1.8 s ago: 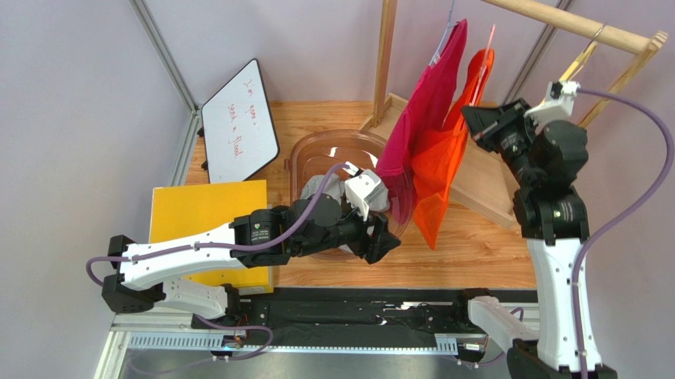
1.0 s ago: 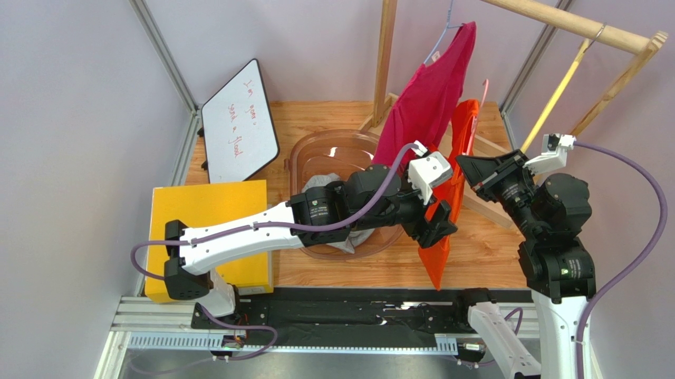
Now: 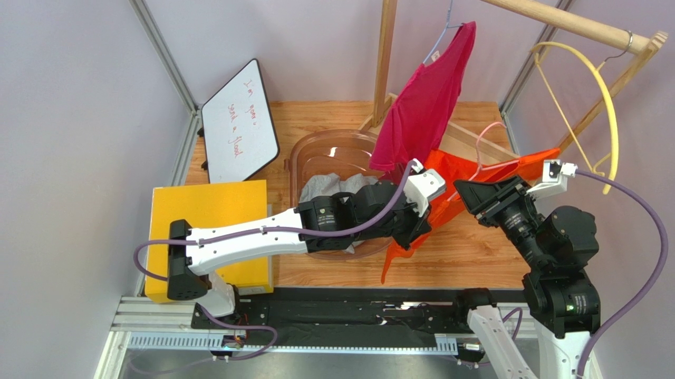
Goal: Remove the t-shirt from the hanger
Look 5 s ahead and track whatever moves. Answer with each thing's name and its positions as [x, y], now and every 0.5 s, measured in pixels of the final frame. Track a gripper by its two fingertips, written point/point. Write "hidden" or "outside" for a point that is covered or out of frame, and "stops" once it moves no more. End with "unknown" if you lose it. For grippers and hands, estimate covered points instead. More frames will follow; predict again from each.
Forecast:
orange t-shirt: [459, 195] [450, 201] [445, 200] [435, 206] [412, 213] [416, 213] [430, 213] [415, 218] [431, 221] [436, 226] [437, 219]
pink wire hanger: [480, 179] [471, 183] [469, 181] [474, 181] [475, 181] [480, 179] [493, 177] [476, 184] [470, 189] [460, 198] [473, 202]
yellow hanger: [582, 111] [576, 111] [564, 103] [574, 107] [580, 107] [580, 107] [583, 109] [583, 108] [576, 107] [574, 109] [568, 107]
robot's left gripper: [432, 229]/[432, 229] [417, 229]/[423, 235] [378, 247]/[390, 259] [373, 254]/[373, 254] [323, 253]/[323, 253] [345, 266]/[345, 266] [349, 259]/[349, 259] [335, 259]/[335, 259] [363, 261]/[363, 261] [385, 252]/[385, 252] [390, 202]/[390, 202]
robot's right gripper: [454, 179]/[458, 181] [439, 173]/[439, 173] [434, 166]/[434, 166] [444, 163]/[444, 163] [448, 160]/[448, 160] [452, 156]/[452, 156] [473, 152]/[473, 152] [462, 159]/[462, 159] [449, 157]/[449, 157] [436, 165]/[436, 165] [458, 163]/[458, 163]

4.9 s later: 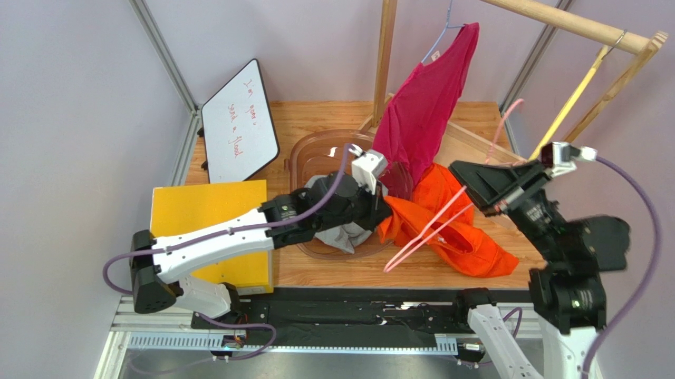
orange t-shirt: [447, 225] [353, 166] [333, 143] [296, 137] [296, 151] [337, 147] [338, 156] [338, 188] [345, 211] [350, 219] [351, 218]
pink wire hanger: [469, 200] [501, 218] [489, 211] [478, 203] [479, 203] [484, 207] [478, 204] [473, 203] [470, 205] [464, 207] [452, 208]
yellow hanger: [567, 107] [573, 107] [580, 107] [583, 107] [584, 107] [581, 107] [576, 107] [571, 107] stops
robot's left gripper: [392, 208]/[392, 208] [322, 63]/[322, 63] [314, 21]/[314, 21] [241, 15]/[241, 15] [338, 18]/[338, 18] [362, 41]/[362, 41] [394, 78]/[394, 78] [347, 139]/[347, 139] [340, 212]/[340, 212] [325, 196]/[347, 197] [346, 207]/[362, 223]
robot's right gripper: [453, 160]/[453, 160] [478, 183]/[478, 183] [467, 179]/[467, 179] [455, 168]/[455, 168] [459, 174]/[459, 174] [462, 175]/[462, 175] [458, 173]/[458, 173] [454, 173]/[454, 173] [448, 175]/[448, 175] [437, 181]/[437, 181] [429, 182]/[429, 182]

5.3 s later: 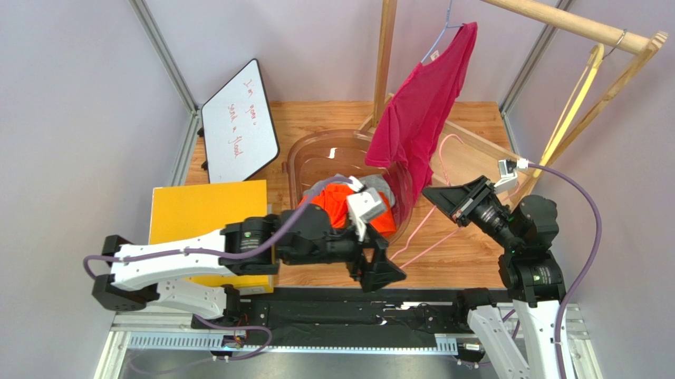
pink wire hanger: [445, 213] [455, 219] [448, 210] [435, 194] [429, 184] [423, 184] [416, 182] [416, 180] [431, 155] [453, 120] [494, 75]
robot's left gripper: [389, 243]/[406, 273] [393, 250]/[411, 273] [405, 269]/[405, 269] [386, 255]/[386, 255] [399, 242]/[399, 242] [393, 242]/[393, 242] [387, 243]/[387, 243] [384, 242]/[388, 244] [343, 237]/[361, 248] [315, 243]/[333, 251] [325, 248]/[343, 257]
robot's right gripper: [423, 189]/[423, 189] [429, 200]/[429, 200] [428, 202]/[429, 204] [418, 204]/[425, 211] [396, 218]/[405, 222] [381, 224]/[384, 224] [375, 225]/[375, 225] [375, 221]/[375, 221] [379, 215]/[379, 215] [400, 155]/[400, 155] [436, 97]/[436, 97]

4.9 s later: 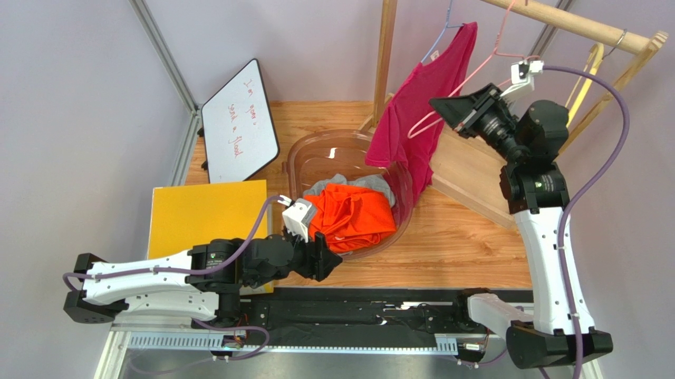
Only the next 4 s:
pink wire hanger: [487, 76] [520, 73] [536, 78] [550, 87] [561, 92] [562, 95] [556, 93] stops
robot's left gripper: [324, 248]/[343, 257] [333, 240]/[352, 251] [336, 242]/[355, 253] [338, 243]/[357, 255] [342, 244]/[360, 258] [333, 246]/[351, 258] [319, 246]/[337, 256] [329, 275]/[337, 289] [330, 280]/[332, 297]
robot's right gripper: [432, 100]/[432, 100] [471, 84]/[471, 84] [481, 89]/[481, 89] [489, 95]/[489, 113] [500, 117]/[525, 139] [428, 133]/[451, 135] [362, 209]/[394, 204] [379, 252]/[396, 248] [376, 255]/[390, 251]

